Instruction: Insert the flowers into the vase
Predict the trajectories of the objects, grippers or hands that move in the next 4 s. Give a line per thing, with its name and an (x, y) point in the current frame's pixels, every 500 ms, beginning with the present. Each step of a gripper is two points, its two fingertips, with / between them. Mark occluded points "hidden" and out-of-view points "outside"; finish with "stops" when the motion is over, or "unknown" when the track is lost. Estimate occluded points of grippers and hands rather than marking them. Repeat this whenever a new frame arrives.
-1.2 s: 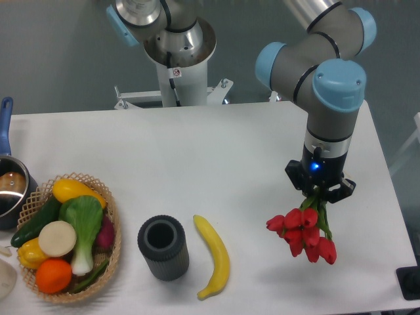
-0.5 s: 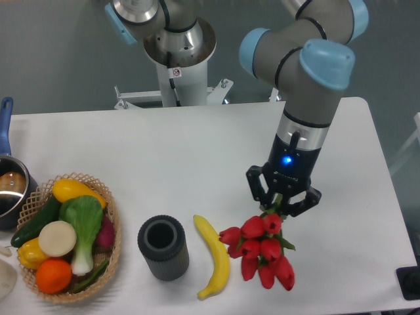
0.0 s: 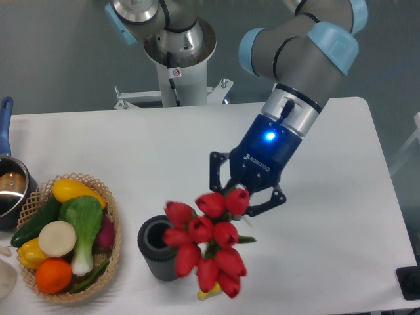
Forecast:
red tulip bouquet: (209, 239) (175, 219) (152, 220) (146, 227) (144, 234) (144, 240) (145, 239) (142, 235) (142, 235)
gripper: (219, 227)/(219, 227) (181, 213)/(181, 213) (149, 215)/(149, 215) (151, 225)/(151, 225) (149, 233)/(149, 231) (146, 242)/(144, 239) (169, 252)/(147, 217) (213, 236)/(183, 199) (274, 227)/(236, 202)

